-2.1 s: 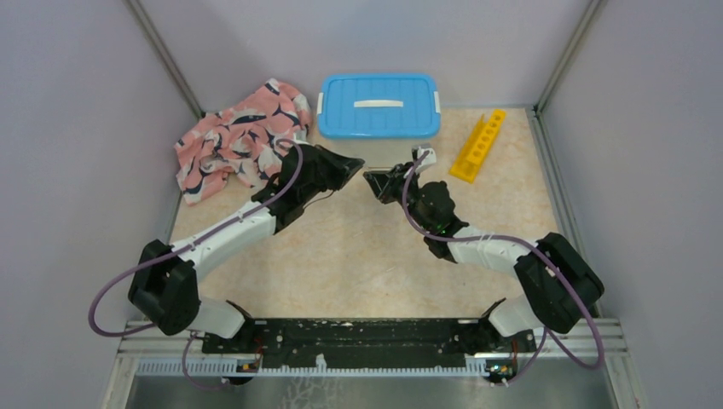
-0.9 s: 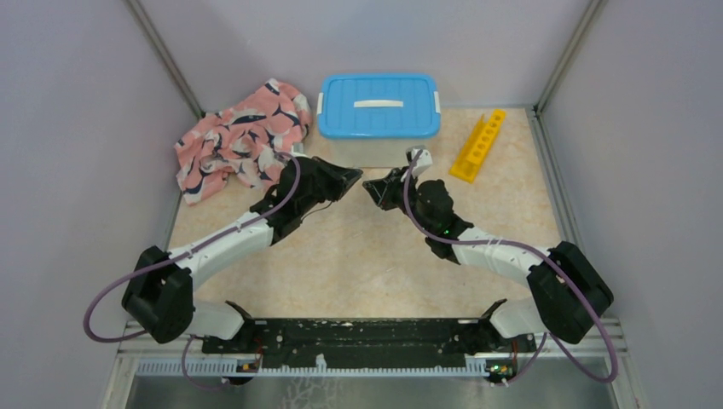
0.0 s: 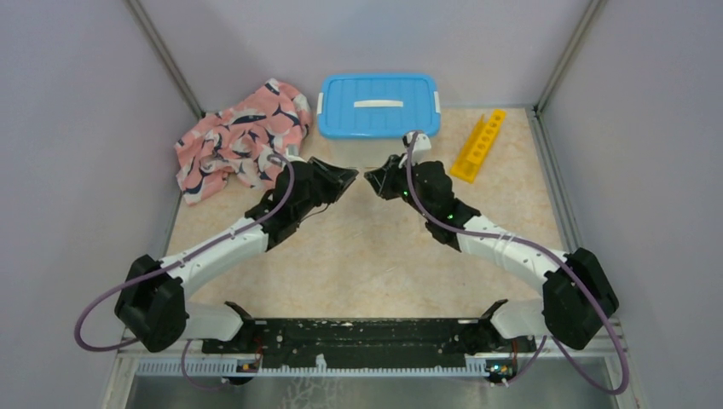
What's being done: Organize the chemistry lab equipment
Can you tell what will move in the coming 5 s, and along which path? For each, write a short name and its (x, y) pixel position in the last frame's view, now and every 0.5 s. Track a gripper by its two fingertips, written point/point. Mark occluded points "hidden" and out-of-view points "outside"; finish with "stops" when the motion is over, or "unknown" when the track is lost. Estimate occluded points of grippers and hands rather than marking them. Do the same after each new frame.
blue-capped test tube: (361, 172) (378, 163) (405, 172) (429, 188) (442, 196) (446, 205) stops
robot's left gripper: (354, 177)/(357, 172) (340, 190)/(347, 181) (334, 183)/(344, 178) (328, 184)/(340, 180) (327, 184)/(339, 181) (327, 187)/(338, 184) (326, 190)/(338, 187) (326, 192)/(338, 188) (327, 192)/(339, 189) stops
robot's right gripper: (367, 172)/(371, 172) (377, 163)/(380, 163) (410, 161)/(415, 160) (436, 186)/(441, 185) (448, 195)/(452, 194) (448, 205)/(452, 204) (449, 209)/(453, 208) stops

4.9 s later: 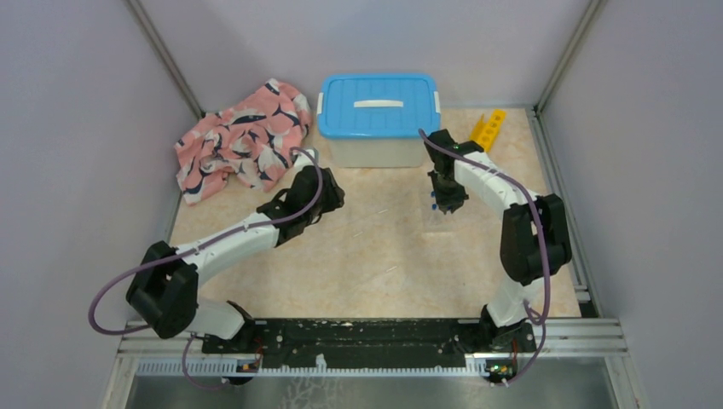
robot's left gripper: (331, 195)/(343, 192) (333, 198)/(345, 195) (335, 199)/(347, 196) (336, 198)/(348, 196) (333, 196)/(346, 193) (332, 195)/(345, 193) (333, 196)/(346, 193) (333, 194)/(347, 192) (330, 199)/(351, 199) (342, 214)/(364, 220) (355, 210)/(376, 220)
robot's right gripper: (448, 211)/(451, 211) (445, 214)/(454, 213) (443, 212)/(455, 210) (447, 197)/(459, 196) (458, 214)/(459, 214) (453, 213)/(453, 213) (450, 213)/(451, 213) (450, 212)/(451, 212) (455, 171)/(465, 172) (471, 145)/(491, 152) (472, 136)/(492, 143)

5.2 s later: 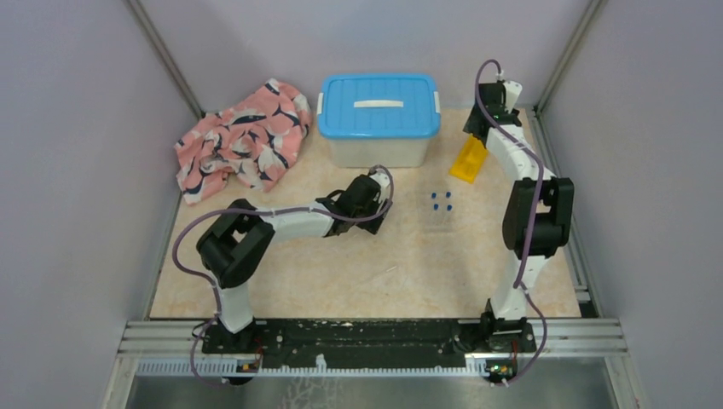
yellow test tube rack: (478, 146) (478, 146) (478, 146) (478, 147) (479, 148) (483, 138) (483, 108) (440, 98) (368, 114) (349, 150) (346, 183)
robot's left gripper: (359, 210)/(379, 221) (365, 205)/(379, 216) (371, 207)/(377, 211) (375, 209)/(375, 209) (375, 208)/(375, 208) (368, 206)/(368, 206) (363, 189)/(363, 189) (345, 173)/(345, 173) (328, 183)/(328, 183) (318, 190)/(318, 190) (314, 194)/(314, 194)
robot's right gripper: (476, 130)/(495, 137) (476, 130)/(497, 137) (476, 138)/(496, 145) (476, 141)/(494, 147) (478, 151)/(489, 155) (483, 143)/(495, 147) (493, 112)/(506, 117) (435, 86)/(450, 85) (379, 118)/(391, 110) (358, 154)/(366, 143) (351, 186)/(358, 176)

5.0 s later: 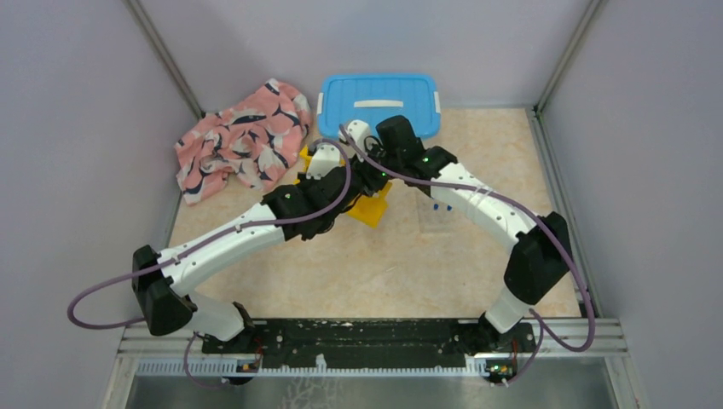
yellow test tube rack: (346, 185) (348, 197) (357, 201) stops
robot's left gripper: (314, 193)/(314, 193) (314, 197)/(314, 197) (322, 229)/(322, 229) (335, 251)/(339, 252) (334, 246)/(353, 254) (340, 237)/(357, 246) (337, 239)/(352, 247) (339, 240)/(351, 247) (359, 240)/(361, 241) (353, 245)/(353, 245) (346, 221)/(346, 221)
robot's right gripper: (351, 188)/(358, 177) (351, 196)/(358, 186) (362, 202)/(369, 192) (364, 197)/(371, 187) (366, 199)/(373, 189) (365, 200)/(377, 185) (361, 196)/(374, 180) (361, 188)/(377, 173) (367, 172)/(384, 157) (376, 171)/(395, 160) (380, 166)/(401, 160)

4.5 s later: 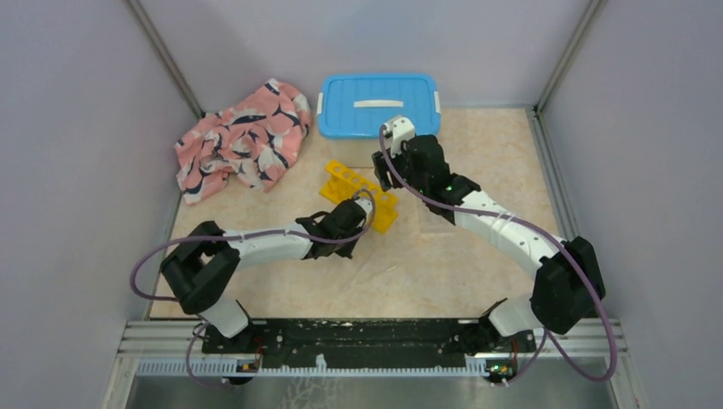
clear uncapped glass tube: hidden hidden (357, 203) (362, 201) (364, 202) (366, 202) (366, 202) (355, 186) (359, 168) (364, 159) (360, 164)
robot's left gripper: (350, 246)/(350, 246) (346, 219)/(346, 219) (351, 208)/(351, 208) (358, 207)/(358, 207) (361, 204)/(361, 204) (362, 206)/(362, 206) (354, 198)/(364, 209) (326, 190)/(347, 200) (303, 192)/(326, 196) (305, 201)/(327, 205) (306, 202)/(328, 206)
robot's right gripper: (376, 171)/(396, 159) (379, 167)/(400, 162) (368, 191)/(382, 188) (361, 192)/(372, 189) (360, 198)/(369, 195) (361, 199)/(366, 197) (362, 200)/(363, 200) (357, 183)/(358, 183) (355, 150)/(356, 149) stops

